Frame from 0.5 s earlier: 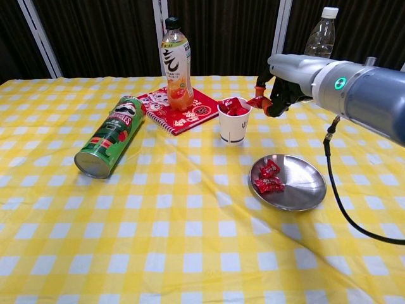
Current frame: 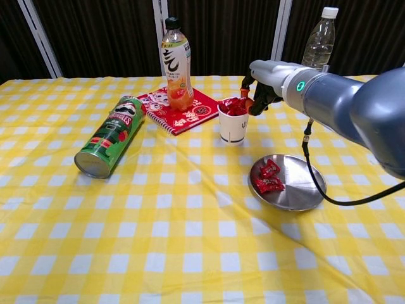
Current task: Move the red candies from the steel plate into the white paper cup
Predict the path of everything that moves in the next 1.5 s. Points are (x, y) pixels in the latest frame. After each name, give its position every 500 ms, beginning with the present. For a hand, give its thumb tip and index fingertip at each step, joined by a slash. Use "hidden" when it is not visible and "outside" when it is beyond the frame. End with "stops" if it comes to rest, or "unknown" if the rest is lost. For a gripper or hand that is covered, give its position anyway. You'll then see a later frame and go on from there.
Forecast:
robot hand: (247, 103)/(244, 99) (245, 106)/(238, 91) (247, 106)/(238, 84) (282, 111)/(268, 84)

